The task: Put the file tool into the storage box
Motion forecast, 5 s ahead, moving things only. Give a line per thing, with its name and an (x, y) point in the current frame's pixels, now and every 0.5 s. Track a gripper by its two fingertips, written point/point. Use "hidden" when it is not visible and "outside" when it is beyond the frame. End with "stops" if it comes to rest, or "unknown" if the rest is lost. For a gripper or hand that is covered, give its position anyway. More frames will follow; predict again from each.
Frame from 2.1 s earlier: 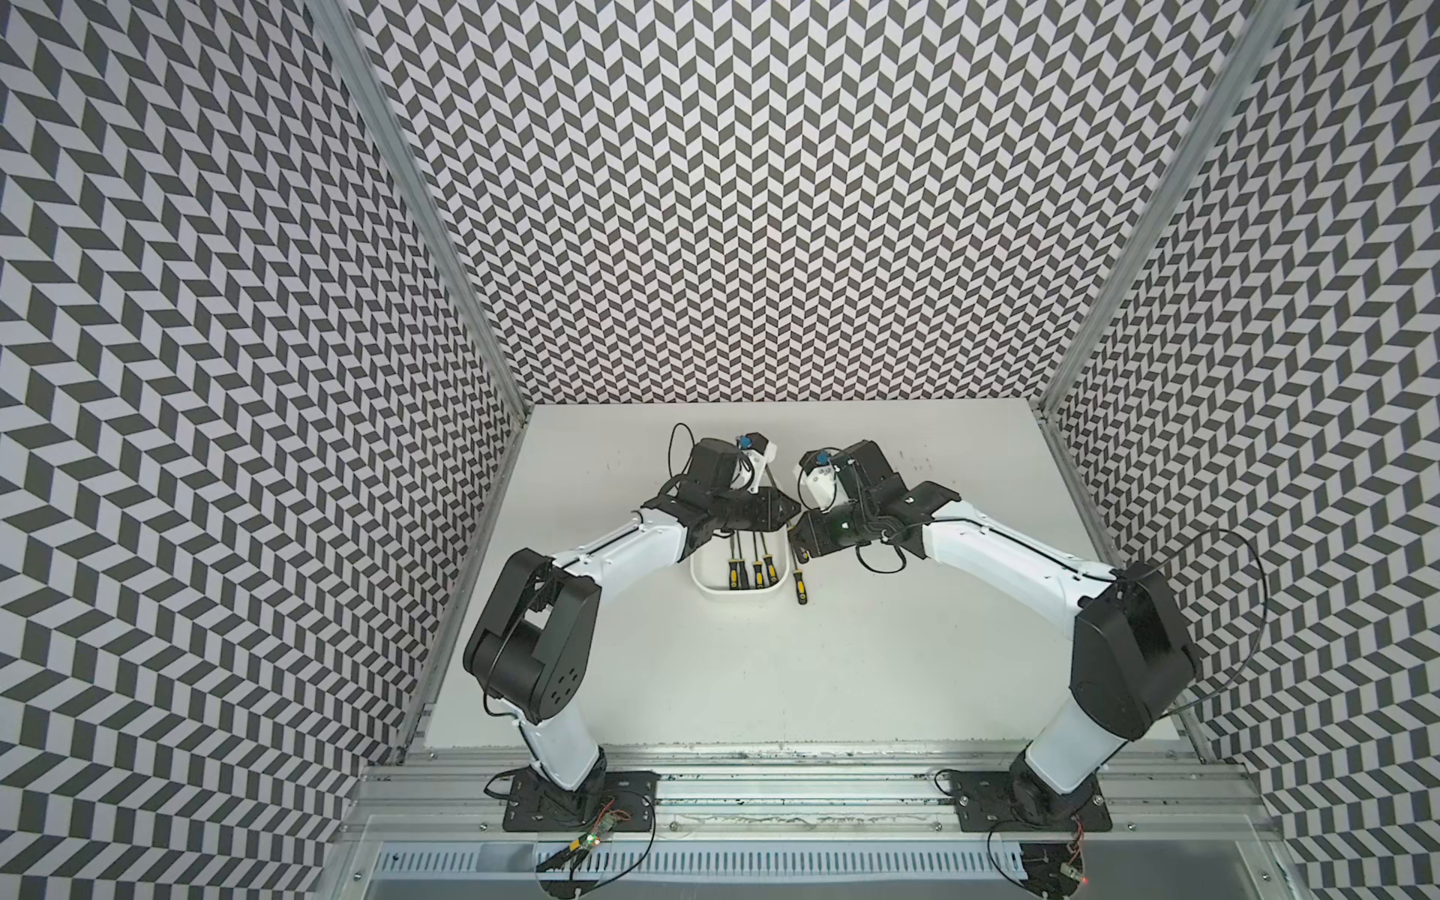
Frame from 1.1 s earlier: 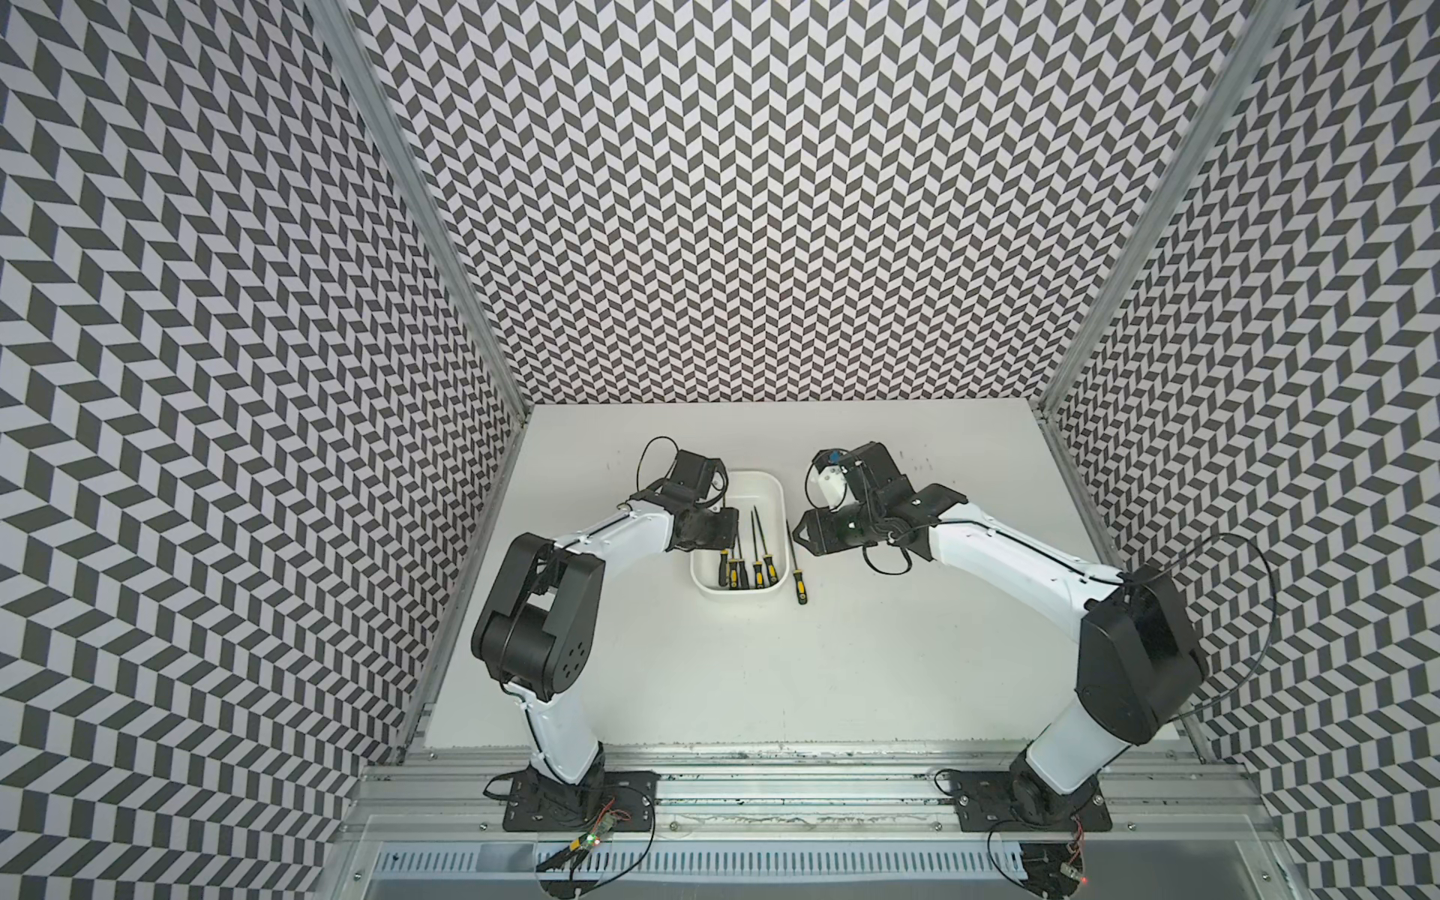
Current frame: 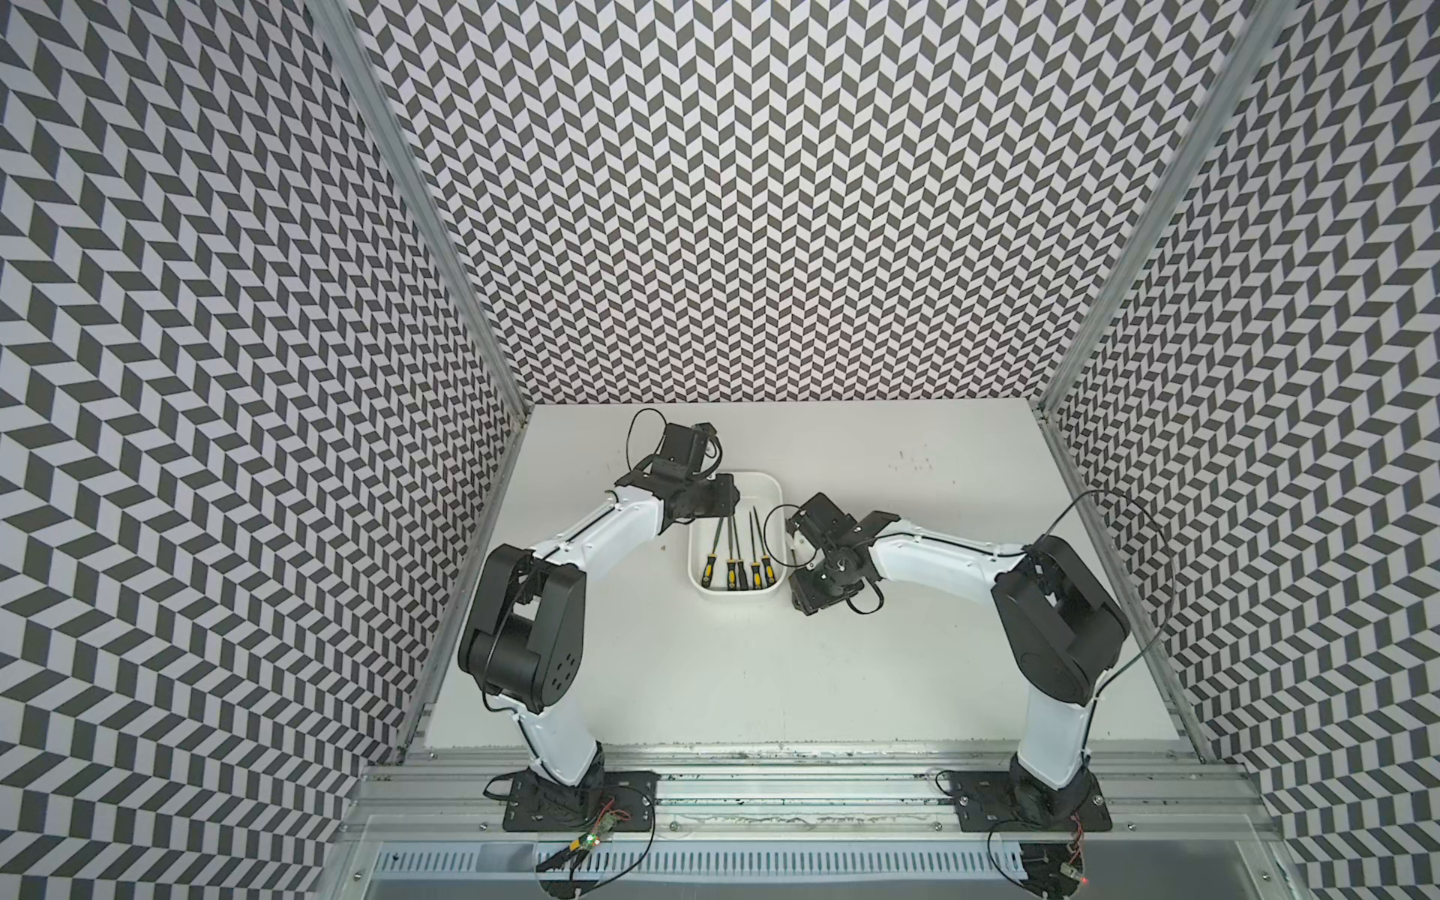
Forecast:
file with yellow-black handle: (796, 569) (796, 567) hidden (796, 513) (796, 513) (800, 509) (801, 489) (805, 477) (804, 477) (808, 475) (774, 484)
robot's left gripper: (723, 497)/(738, 496) (718, 497)/(733, 495) (733, 491)/(747, 489) (787, 494)/(802, 494) (790, 494)/(804, 494) (792, 497)/(806, 496) (773, 489)/(789, 488) (778, 478)/(793, 477) (796, 477)/(809, 476) (817, 474)/(818, 474) (769, 481)/(771, 481)
robot's right gripper: (797, 603)/(821, 593) (803, 585)/(810, 582) (834, 545)/(841, 544) (801, 530)/(807, 529) (799, 530)/(805, 529) (805, 526)/(810, 525) (809, 517)/(815, 516) (819, 497)/(825, 497) (812, 497)/(818, 497) (815, 504)/(820, 503) (808, 499)/(836, 496)

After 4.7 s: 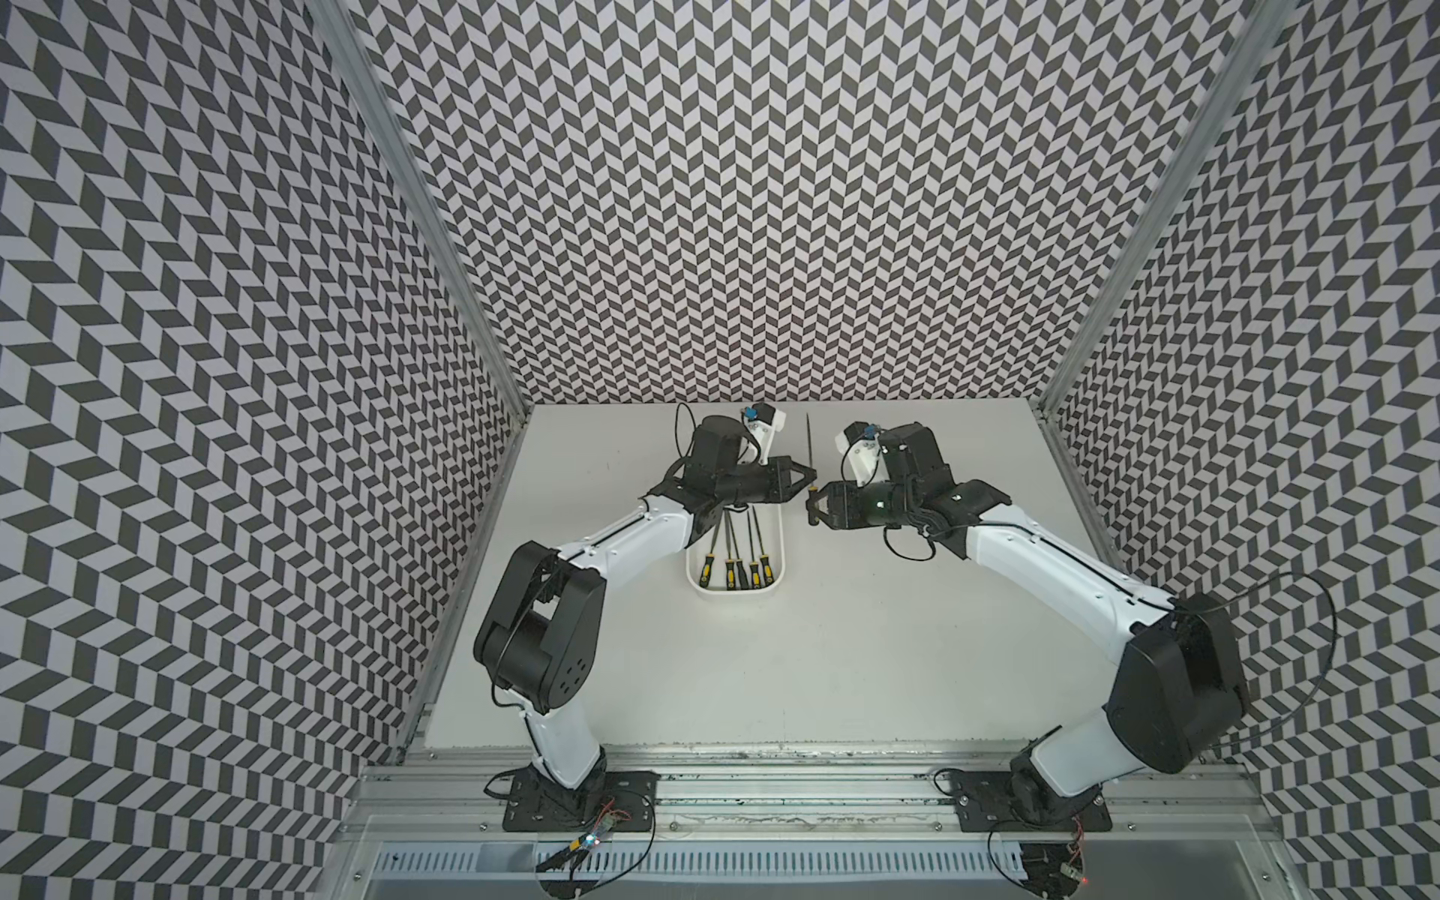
file with yellow-black handle: (810, 475) (757, 496) (749, 551) (749, 551) (746, 553) (740, 553) stops
robot's left gripper: (812, 474)/(813, 473) (759, 497)/(761, 497) (752, 550)/(754, 550) (746, 548)/(748, 548) (727, 539)/(729, 539) (720, 548)/(721, 548) (711, 551)/(734, 548) (672, 483)/(721, 474) (547, 525)/(601, 507) (524, 516)/(579, 495) (545, 514)/(600, 503)
robot's right gripper: (807, 505)/(828, 504) (809, 498)/(837, 496) (810, 498)/(839, 495) (811, 498)/(840, 496) (811, 499)/(840, 496) (810, 502)/(840, 500) (811, 504)/(841, 502) (844, 483)/(895, 487) (918, 503)/(976, 511) (939, 512)/(997, 519) (966, 513)/(1026, 525)

